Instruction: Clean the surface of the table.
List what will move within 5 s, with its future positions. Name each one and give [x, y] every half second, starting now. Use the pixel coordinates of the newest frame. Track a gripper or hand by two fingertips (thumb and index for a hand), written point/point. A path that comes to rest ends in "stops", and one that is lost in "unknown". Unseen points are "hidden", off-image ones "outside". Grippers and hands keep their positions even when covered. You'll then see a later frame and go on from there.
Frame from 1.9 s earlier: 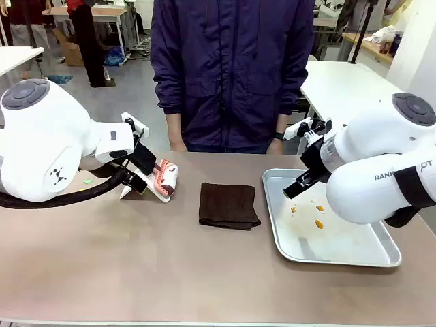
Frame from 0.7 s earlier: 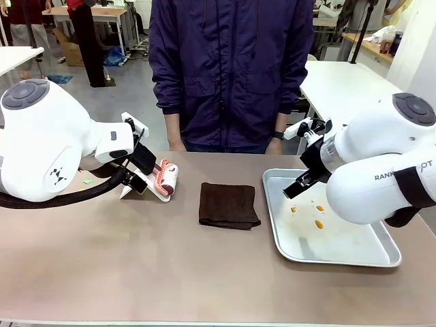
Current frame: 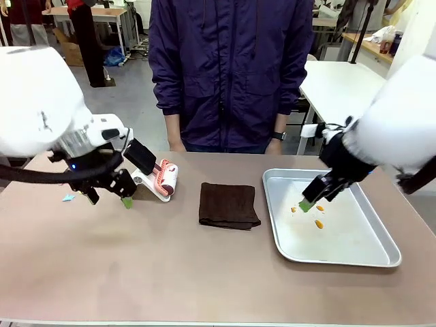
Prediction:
robot's left gripper: [129, 208]/[98, 203] [97, 142]/[73, 164] [6, 105]/[5, 143] [17, 113]/[20, 149] [9, 108]/[14, 145] [31, 102]/[24, 134] [79, 105]/[58, 125] [123, 129]/[99, 145] [139, 147]/[115, 160] [144, 147]/[120, 159] [145, 150]/[120, 162]
robot's right gripper: [324, 199]/[300, 208] [359, 182]/[345, 165] [428, 176]/outside outside outside [429, 180]/[431, 149] [365, 157]/[349, 134] [307, 163]/[280, 147] [274, 190]/[244, 178] [271, 195]/[241, 183] [269, 193]/[237, 185]

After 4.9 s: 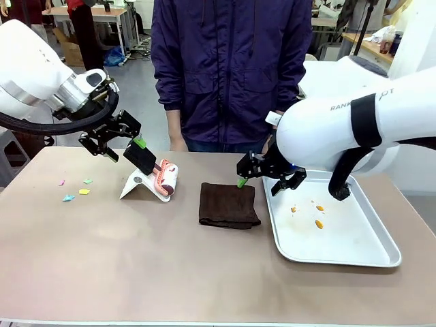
pink lint roller with black handle: [154, 169] [154, 169] [154, 169] [154, 169] [154, 169] [154, 169] [154, 169] [155, 169] [158, 163] [162, 147] [133, 124]
dark brown cloth: [228, 206] [228, 206] [228, 206] [228, 206] [228, 206] [228, 206] [228, 206] [228, 205] [226, 204] [219, 189] [241, 165]
robot's left gripper: [144, 148]/[120, 160] [146, 152]/[121, 164] [148, 151]/[124, 163] [148, 151]/[124, 163] [149, 151]/[125, 162] [146, 157]/[137, 162] [146, 159]/[144, 160] [149, 157]/[144, 159] [150, 153]/[145, 156] [155, 139]/[151, 142] [126, 112]/[124, 119]
robot's right gripper: [270, 194]/[239, 184] [260, 189]/[228, 186] [250, 200]/[219, 197] [254, 206]/[224, 201] [256, 207]/[227, 201] [250, 209]/[231, 205] [247, 209]/[231, 205] [240, 207]/[236, 206] [239, 207]/[235, 206] [224, 184]/[221, 182] [231, 142]/[230, 138]

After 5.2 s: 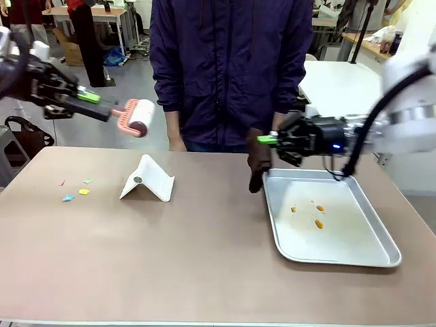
pink lint roller with black handle: [113, 114] [49, 123] [29, 143] [29, 143] [29, 142] [29, 142] [29, 142] [29, 142] [29, 142] [16, 164] [12, 181]
dark brown cloth: [259, 159] [317, 168] [376, 181] [382, 186] stops
hand on the left: [186, 156]/[180, 166] [187, 156]/[181, 166] [187, 156]/[181, 166] [186, 156]/[180, 166] [186, 155]/[180, 165] [176, 142]/[167, 151] [152, 129]/[135, 135] [127, 140]/[99, 146] [127, 139]/[99, 145] [129, 138]/[101, 144] [131, 137]/[104, 142]
robot's left gripper: [100, 102]/[99, 110] [24, 113]/[26, 121] outside outside outside outside outside outside outside outside outside
robot's right gripper: [257, 146]/[257, 141] [324, 154]/[324, 149] [386, 169]/[387, 164] [393, 176]/[394, 172] stops

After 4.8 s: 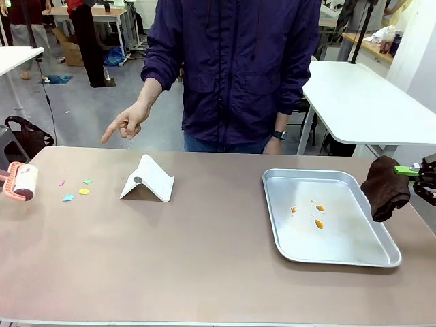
pink lint roller with black handle: [8, 177] [18, 188] [28, 186] [50, 181] [74, 176] [83, 174] [61, 138] [26, 124] [4, 137] [2, 145] [3, 144]
pink paper scrap: [62, 183] [62, 183] [62, 183] hidden [101, 167] hidden [89, 114] [57, 108] [27, 119] [22, 128] [23, 127]
green paper scrap: [88, 181] [88, 181] [88, 181] [88, 181] hidden [109, 171] [85, 128] hidden hidden hidden hidden
yellow paper scrap: [84, 191] [84, 191] [84, 191] [84, 191] hidden [105, 183] [81, 142] hidden hidden hidden hidden
blue paper scrap: [69, 198] [69, 198] [69, 198] hidden [97, 181] hidden [86, 131] [40, 126] hidden hidden hidden
hand on the left: [129, 137]/[102, 142] [134, 136]/[106, 141] [138, 134]/[110, 138] [177, 152]/[167, 160] [170, 155]/[164, 166] [175, 170]/[169, 180] [170, 161]/[165, 172] [176, 156]/[170, 167] [190, 155]/[183, 165] [195, 154]/[189, 165] [195, 155]/[189, 166]
hand on the right: [262, 157]/[267, 167] [267, 157]/[272, 167] [274, 158]/[278, 168] [259, 158]/[263, 168] [262, 157]/[267, 167] [262, 168]/[267, 177] [263, 161]/[268, 171] [262, 158]/[268, 168] [266, 157]/[271, 168] [271, 158]/[275, 168] [272, 158]/[277, 168]
robot's left gripper: outside outside [12, 175]/[6, 180] [36, 172]/[31, 177] [65, 168]/[60, 173] [74, 166]/[69, 171] [55, 132]/[53, 138] outside outside outside outside

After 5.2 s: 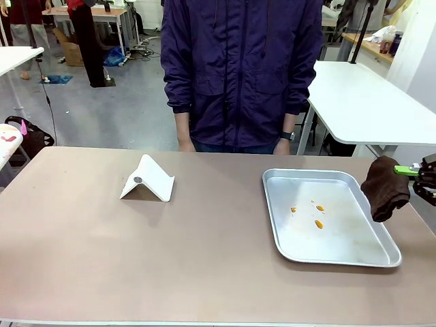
dark brown cloth: [385, 188] [385, 188] [373, 197] [358, 206] [341, 216] [322, 213] [308, 211] [297, 211] [302, 211] [315, 208] [315, 204]
robot's right gripper: [393, 175]/[394, 171] [393, 176]/[394, 171] [363, 181]/[361, 178] [354, 195]/[351, 193] [339, 205]/[335, 204] [310, 208]/[307, 207] [294, 208]/[291, 207] [284, 210]/[281, 209] [293, 208]/[290, 207] [305, 205]/[302, 203] [311, 200]/[309, 198]

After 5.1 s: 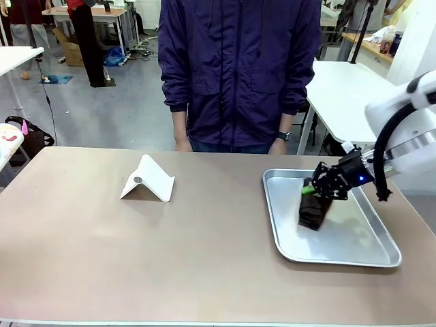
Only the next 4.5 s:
pink lint roller with black handle: [3, 144] [3, 144] [3, 144] [3, 144] [3, 144] [3, 144] [3, 144] [13, 139] [87, 140] [152, 161]
dark brown cloth: [315, 204] [296, 179] [327, 165] [360, 169] [359, 172] [358, 173] [358, 173] [332, 164] [273, 158] [233, 174]
pink paper scrap: [25, 127] [25, 127] [25, 127] [25, 127] [25, 127] [25, 127] [25, 127] [52, 124] [132, 132] [186, 158]
green paper scrap: hidden hidden hidden hidden hidden hidden hidden [49, 117] [117, 129] [178, 157]
yellow paper scrap: hidden hidden hidden hidden hidden hidden hidden hidden [155, 146] [171, 165]
blue paper scrap: hidden hidden hidden hidden hidden hidden hidden [46, 138] [120, 148] [182, 175]
robot's left gripper: outside outside outside outside outside outside outside outside [67, 120]/[66, 129] [153, 147]/[148, 152]
robot's right gripper: [307, 196]/[304, 194] [296, 169]/[296, 165] [333, 148]/[335, 143] [363, 154]/[365, 149] [361, 157]/[364, 152] [361, 156]/[364, 151] [361, 156]/[364, 151] [343, 148]/[345, 143] [270, 142]/[270, 138] [226, 157]/[224, 154]

